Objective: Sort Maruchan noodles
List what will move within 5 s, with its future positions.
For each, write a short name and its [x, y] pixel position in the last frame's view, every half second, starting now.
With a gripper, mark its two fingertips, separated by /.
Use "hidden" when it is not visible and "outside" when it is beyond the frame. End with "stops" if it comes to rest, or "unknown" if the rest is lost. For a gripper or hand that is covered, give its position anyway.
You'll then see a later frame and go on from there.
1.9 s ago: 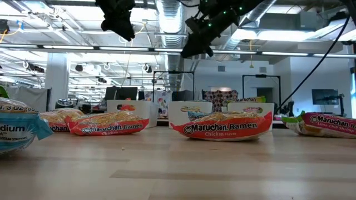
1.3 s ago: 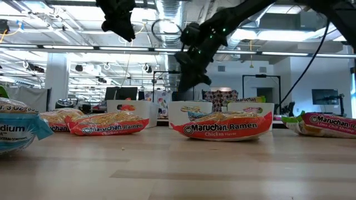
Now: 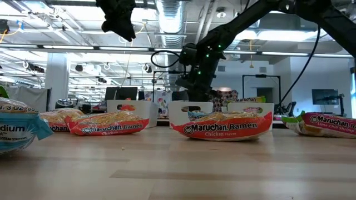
orange chicken ramen packet: [107, 124] [107, 124] [107, 124] [107, 124] [107, 124] [107, 124] [107, 124] [108, 123] [113, 123] [119, 123] [129, 103]
robot's left gripper: [132, 41]/[135, 38] [131, 42]/[133, 39] [118, 47]/[120, 44] [117, 59]/[120, 55] [111, 74]/[114, 68] [108, 95]/[113, 88] [110, 101]/[115, 95] [105, 123]/[112, 117] [106, 127]/[108, 125] [123, 111]/[123, 111] [134, 82]/[134, 82]
robot's right gripper: [190, 112]/[193, 113] [187, 107]/[191, 108] [187, 82]/[191, 83] [197, 58]/[200, 60] [208, 31]/[210, 33] [214, 24]/[216, 26] [212, 20]/[214, 23] [211, 18]/[212, 21] [210, 18]/[212, 20] [209, 17]/[211, 20] [206, 16]/[208, 19]

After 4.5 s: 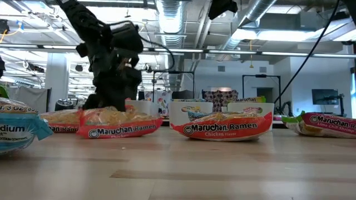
orange chicken ramen packet: [119, 123] [129, 103] [136, 78] [136, 67] [133, 78] [131, 97] [131, 103] [132, 106] stops
robot's left gripper: [123, 111]/[123, 111] [134, 82]/[134, 82] [137, 56]/[137, 56] [136, 50]/[136, 50] [136, 68]/[136, 68] [134, 89]/[134, 89] [138, 96]/[138, 96] [138, 96]/[138, 96] [144, 85]/[145, 84] [150, 60]/[151, 57] [151, 52]/[151, 48]
robot's right gripper: [209, 17]/[211, 20] [206, 16]/[208, 19] [207, 18]/[210, 21] [207, 18]/[210, 21] [207, 18]/[210, 21] [205, 18]/[208, 21] [205, 18]/[208, 21] [205, 18]/[208, 21] [206, 18]/[208, 21] [215, 23]/[217, 25] [217, 17]/[221, 23]

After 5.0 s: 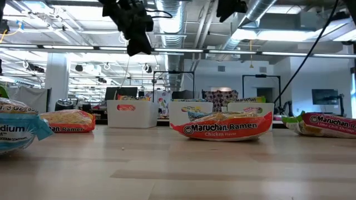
robot's left gripper: [151, 52]/[151, 48] [149, 33]/[149, 28] [142, 14]/[142, 8] [122, 18]/[121, 11] [121, 19]/[120, 12] [121, 19]/[120, 12] [121, 19]/[120, 12] [121, 21]/[120, 14] stops
robot's right gripper: [217, 17]/[221, 23] [218, 11]/[223, 23] [238, 6]/[240, 24] [274, 1]/[272, 21] [354, 26]/[348, 37] outside outside outside outside outside outside

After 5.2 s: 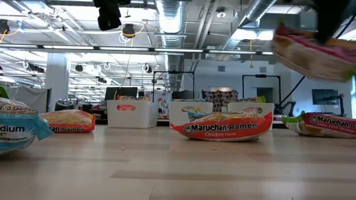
pink lime chili shrimp ramen packet: [316, 54] [259, 58] [240, 66] [237, 80] [243, 97] [245, 102] [246, 104] [246, 102] [245, 104] [245, 105] [245, 107]
robot's left gripper: [121, 24]/[121, 18] [121, 25]/[120, 19] [127, 29]/[127, 25] [132, 33]/[132, 31] [131, 34]/[132, 32] stops
robot's right gripper: [319, 46]/[319, 47] [253, 52]/[254, 52] [240, 64]/[240, 64] [239, 77]/[239, 76] [247, 95]/[247, 94] [249, 99]/[249, 98] [249, 103]/[250, 99] [244, 94]/[246, 90] [244, 93]/[247, 90] [243, 95]/[248, 94] [244, 101]/[248, 101]

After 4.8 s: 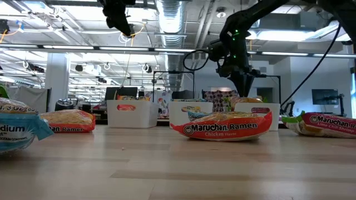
robot's left gripper: [129, 35]/[130, 33] [128, 37]/[128, 35] [126, 38]/[127, 36] [118, 40]/[119, 37] [107, 36]/[108, 31] [90, 29]/[90, 24] [76, 44]/[77, 39] [74, 55]/[76, 50] [88, 54]/[90, 49] [98, 53]/[100, 47] [104, 51]/[105, 46]
robot's right gripper: [242, 97]/[247, 97] [244, 107]/[248, 106] [243, 95]/[247, 94] [232, 84]/[237, 85] [230, 75]/[237, 80] [257, 59]/[258, 68] [316, 71]/[311, 79] [318, 68]/[324, 84] [271, 68]/[291, 89] [257, 98]/[281, 113] [247, 99]/[270, 113]

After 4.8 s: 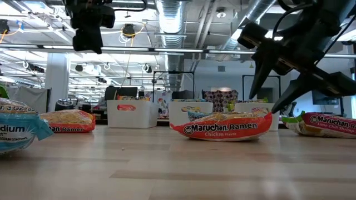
orange chicken ramen packet: [223, 127] [223, 127] [223, 127] [215, 127] [204, 126] [186, 120] [155, 85] [139, 57] [148, 51] [157, 45] [166, 38]
robot's left gripper: [101, 52]/[102, 47] [105, 51]/[106, 46] [105, 51]/[106, 46] [105, 52]/[106, 47] [105, 53]/[106, 48] [104, 60]/[103, 54] [110, 58]/[110, 49] [121, 43]/[118, 30] [131, 45]/[128, 32] [151, 32]/[149, 14] [163, 40]/[162, 23]
robot's right gripper: [250, 98]/[274, 113] [245, 100]/[267, 114] [246, 99]/[270, 114] [231, 127]/[256, 144] [228, 134]/[232, 138] [202, 106]/[204, 107] [164, 63]/[165, 65] [154, 35]/[155, 37] [173, 26]/[173, 27] [176, 22]/[175, 23] [184, 26]/[183, 27]

